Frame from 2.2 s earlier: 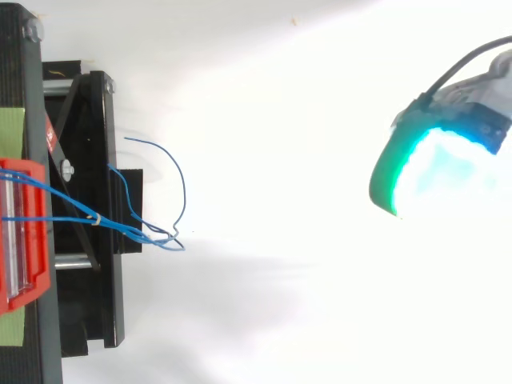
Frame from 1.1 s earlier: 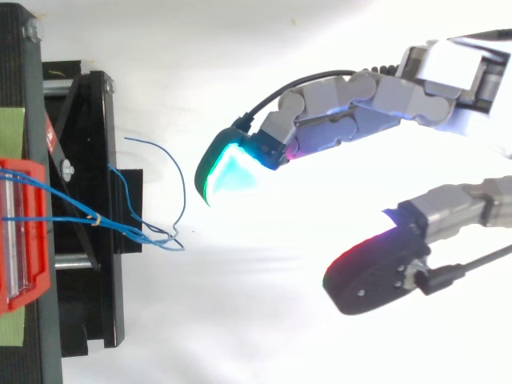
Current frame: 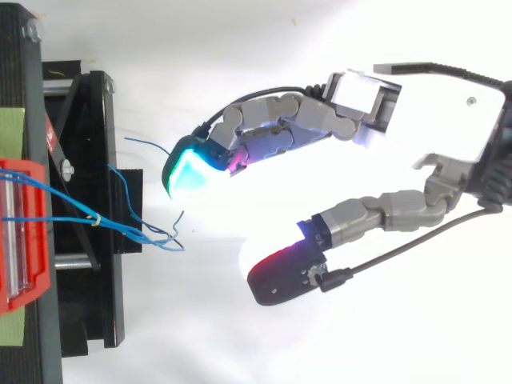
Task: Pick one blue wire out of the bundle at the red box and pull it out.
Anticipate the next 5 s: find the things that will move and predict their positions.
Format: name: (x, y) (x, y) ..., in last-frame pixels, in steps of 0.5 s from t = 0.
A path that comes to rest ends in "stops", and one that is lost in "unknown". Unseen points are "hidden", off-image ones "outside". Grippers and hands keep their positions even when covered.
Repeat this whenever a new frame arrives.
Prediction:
blue wire: (104, 210) (104, 210) (101, 213) (98, 217) (96, 220) (99, 221) (100, 222) (96, 222) (87, 227) (89, 226) (103, 220)
blue wire: (108, 200) (108, 200) (104, 203) (101, 207) (99, 210) (104, 212) (107, 213) (103, 214) (92, 220) (94, 218) (105, 213)
blue wire: (100, 226) (100, 226) (97, 230) (93, 235) (91, 239) (93, 243) (94, 247) (90, 248) (84, 249) (86, 247) (97, 246)
small beige tape tie: (96, 219) (96, 219) (97, 224) (97, 229) (99, 234) (106, 235) (111, 235) (108, 237) (105, 251) (109, 250) (121, 238)
robot's hand: (254, 217) (237, 210) (183, 228) (164, 258) (165, 265) (169, 264) (170, 261) (166, 261) (151, 272) (154, 270) (151, 263)

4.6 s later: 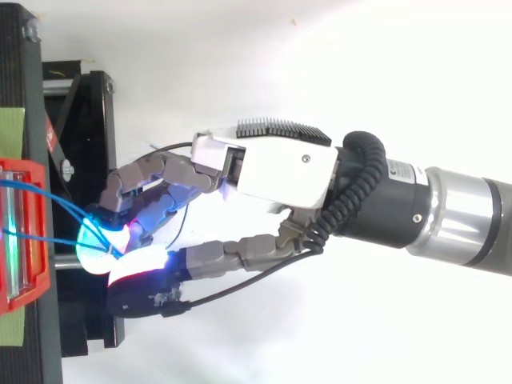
blue wire: (90, 226) (106, 219) (121, 215) (138, 215) (158, 212) (162, 216) (162, 217) (162, 218) (162, 216) stops
blue wire: (96, 217) (107, 212) (118, 210) (132, 210) (146, 207) (158, 212) (158, 215) (156, 217) (160, 215) stops
blue wire: (86, 246) (100, 245) (113, 246) (129, 247) (144, 246) (138, 260) (86, 280) (110, 264) (90, 275) (83, 277) (85, 274)
small beige tape tie: (110, 249) (124, 236) (139, 230) (167, 231) (199, 227) (205, 234) (207, 236) (211, 237) (218, 235) (218, 230) (220, 231)
robot's hand: (152, 269) (159, 256) (181, 254) (212, 253) (241, 243) (256, 254) (257, 265) (257, 262) (264, 260) (260, 256) (265, 256)

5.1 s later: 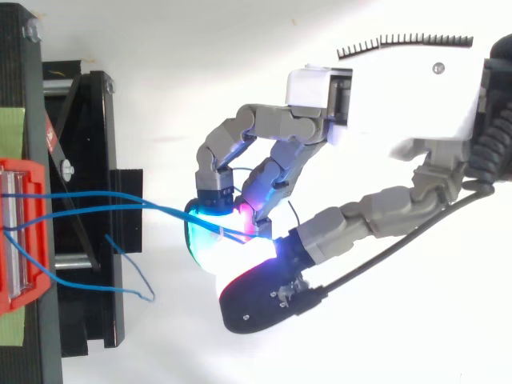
blue wire: (163, 213) (163, 210) (165, 193) (166, 179) (163, 174) (163, 165) (164, 164) (166, 162) (169, 158) (172, 155) (173, 154)
blue wire: (160, 214) (162, 210) (162, 196) (162, 182) (160, 178) (158, 170) (160, 170) (161, 167) (163, 164) (165, 161) (166, 159)
small beige tape tie: (221, 232) (224, 228) hidden (218, 186) (214, 180) hidden (210, 166) hidden hidden hidden hidden
robot's hand: (267, 258) (265, 256) (265, 237) (266, 221) (265, 214) (262, 206) (263, 202) (271, 204) (276, 198) (278, 187) (286, 190)

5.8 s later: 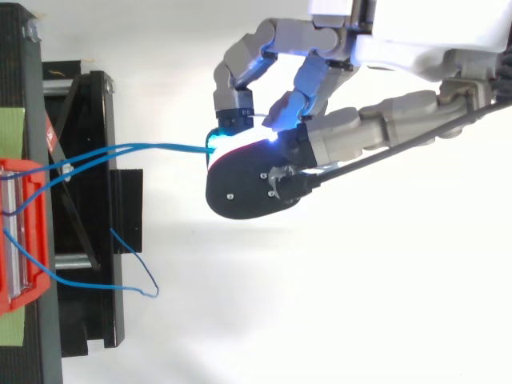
blue wire: (176, 153) (176, 143) (176, 134) (175, 125) (174, 121) (177, 124) (179, 130) (180, 132) (178, 132) (178, 134) (178, 137)
blue wire: (168, 158) (168, 150) (168, 142) (167, 134) (165, 134) (166, 144) (166, 155) (167, 160) (165, 160) (162, 165) (159, 171)
small beige tape tie: hidden hidden hidden (206, 118) hidden (195, 126) (201, 142) (205, 148) (200, 148) (203, 156) (208, 166)
robot's hand: (287, 188) (290, 175) (286, 152) (288, 152) (283, 152) (285, 157) (283, 158) (286, 161) (278, 159) (282, 155) (286, 162)

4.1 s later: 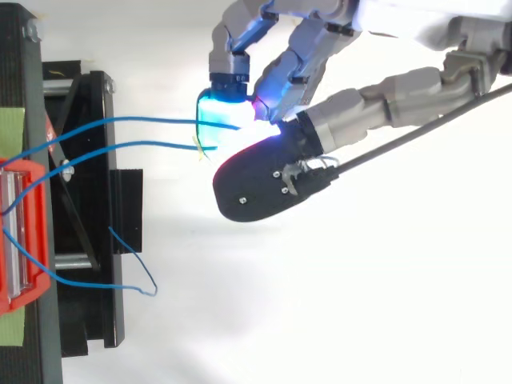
blue wire: (178, 132) (178, 135) (178, 138) (181, 138) (181, 137) (183, 135) (185, 133) (192, 130) (204, 127) (208, 113) (195, 116)
blue wire: (164, 159) (161, 166) (158, 173) (124, 165) (111, 155) (104, 152) (104, 153) (104, 154) stops
small beige tape tie: (199, 147) (204, 158) (209, 168) (167, 166) (155, 148) (152, 152) (152, 153) (152, 155) (153, 158) (151, 164) (149, 161)
robot's hand: (277, 158) (284, 155) (286, 163) (284, 164) (284, 162) (286, 163) (288, 158) (292, 154) (322, 142) (330, 116) (324, 131)

